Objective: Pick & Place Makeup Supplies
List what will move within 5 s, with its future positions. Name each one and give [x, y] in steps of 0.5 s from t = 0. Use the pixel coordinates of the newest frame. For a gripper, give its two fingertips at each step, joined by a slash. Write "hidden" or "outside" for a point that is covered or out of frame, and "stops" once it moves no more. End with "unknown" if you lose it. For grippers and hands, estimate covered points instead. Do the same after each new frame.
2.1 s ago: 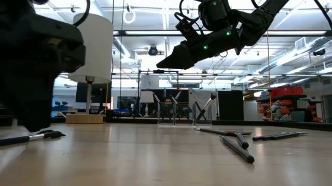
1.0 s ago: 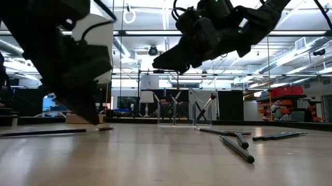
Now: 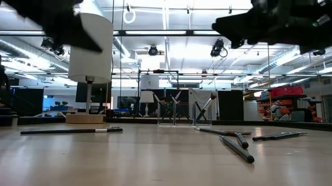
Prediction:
black brow comb brush: [72, 131] [72, 131] [72, 131] [72, 131] [73, 131] [81, 127] [95, 110] [109, 95] [113, 92] [115, 90] [116, 90]
robot's left gripper: [103, 52]/[103, 52] [100, 86]/[100, 85] [101, 95]/[101, 92] [95, 124]/[95, 123] [95, 135]/[95, 135] [99, 138]/[99, 138] [114, 110]/[114, 109] [130, 91]/[130, 91] [134, 86]/[135, 87] stops
robot's right gripper: [215, 23]/[211, 27] [213, 28]/[209, 32] [201, 36]/[198, 40] [200, 38]/[197, 41] [200, 38]/[197, 43] [177, 67]/[176, 71] [148, 94]/[148, 99] [146, 86]/[147, 93] [150, 83]/[150, 92] [146, 82]/[146, 88] [145, 88]/[145, 92]

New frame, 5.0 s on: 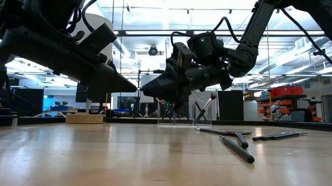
black brow comb brush: [116, 90] [115, 91] [115, 94] [124, 94] [160, 81] [187, 82] [195, 91] [192, 101] [191, 105] stops
robot's right gripper: [145, 88]/[145, 92] [144, 86]/[144, 88] [144, 87]/[144, 89] [146, 89]/[146, 90] [181, 59]/[181, 59] [204, 58]/[204, 58] [198, 80]/[198, 80] [194, 83]/[196, 82] [192, 61]/[194, 62] [205, 40]/[206, 43] [217, 63]/[217, 65]

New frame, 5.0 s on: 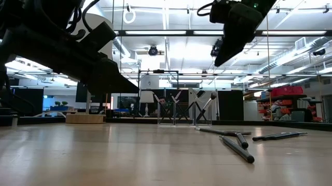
robot's right gripper: [217, 63]/[217, 65] [222, 62]/[221, 65] [239, 79]/[232, 81] [240, 85]/[232, 86] [240, 81]/[231, 83] [247, 87]/[237, 89] [260, 89]/[247, 92] [258, 87]/[245, 89] [257, 85]/[245, 88] [260, 84]/[246, 87] [282, 106]/[265, 108]

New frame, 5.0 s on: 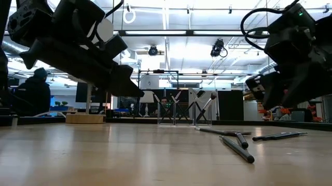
thin black makeup brush: [216, 132] [216, 132] [216, 132] [216, 132] [215, 132] [212, 131] [210, 130] [207, 128] [206, 126] [203, 124] [201, 122]
robot's left gripper: [139, 92]/[143, 94] [153, 96]/[156, 96] [158, 98]/[159, 97] [157, 99]/[159, 98] [157, 99]/[159, 98] [157, 99]/[159, 98] [157, 99]/[159, 98] [167, 114]/[169, 114] [171, 122]/[173, 122] [172, 120]/[174, 121] [174, 118]/[175, 119]
robot's right gripper: [282, 106]/[265, 108] [232, 73]/[224, 74] [197, 105]/[197, 107] [200, 119]/[203, 119] [199, 136]/[203, 135] [197, 136]/[197, 136] [187, 129]/[187, 129] [179, 121]/[179, 121] [181, 123]/[181, 123] [179, 119]/[179, 119] [176, 116]/[176, 116]

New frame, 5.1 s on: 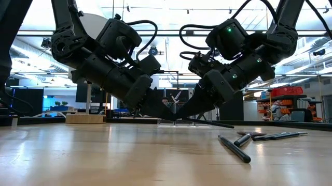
thin black makeup brush: [201, 122] [199, 124] [196, 110] [188, 103] [176, 103] [165, 102] [163, 105] stops
robot's left gripper: [174, 119]/[175, 119] [174, 118]/[175, 119] [174, 109]/[174, 109] [167, 66]/[168, 66] [150, 65]/[150, 65] [150, 81]/[150, 81] [156, 79]/[157, 80] [150, 64]/[151, 65] [158, 69]/[158, 70] [153, 81]/[154, 80] [158, 77]/[159, 76]
robot's right gripper: [177, 116]/[177, 116] [177, 115]/[177, 116] [205, 78]/[203, 80] [213, 55]/[211, 59] [218, 69]/[215, 72] [215, 65]/[212, 69] [214, 65]/[212, 68] [218, 64]/[214, 68] [222, 69]/[215, 71] [223, 109]/[206, 108] [232, 126]/[213, 125]

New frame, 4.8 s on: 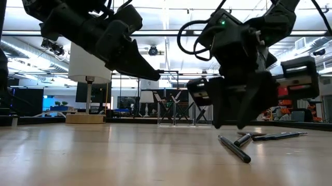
black fine-tipped makeup brush: [234, 148] [233, 149] [193, 142] [160, 135] [158, 133] [156, 132] [155, 131] [155, 130] [155, 131] [161, 109] [171, 73]
robot's left gripper: [158, 78]/[159, 77] [158, 77]/[159, 76] [158, 78]/[159, 76] [152, 108]/[153, 106] [160, 116]/[162, 112] [156, 121]/[159, 117] [153, 127]/[155, 124] [164, 135]/[167, 132] [162, 138]/[162, 137] [164, 132]/[165, 132] [175, 46]/[176, 46]
robot's right gripper: [238, 127]/[218, 127] [231, 145]/[211, 143] [215, 147]/[212, 146] [180, 136]/[179, 135] [177, 134]/[176, 133] [173, 131]/[173, 131] [173, 131]/[172, 130] [172, 130]/[171, 129] [172, 129]/[171, 129] [175, 86]/[173, 83] [206, 34]/[206, 35]

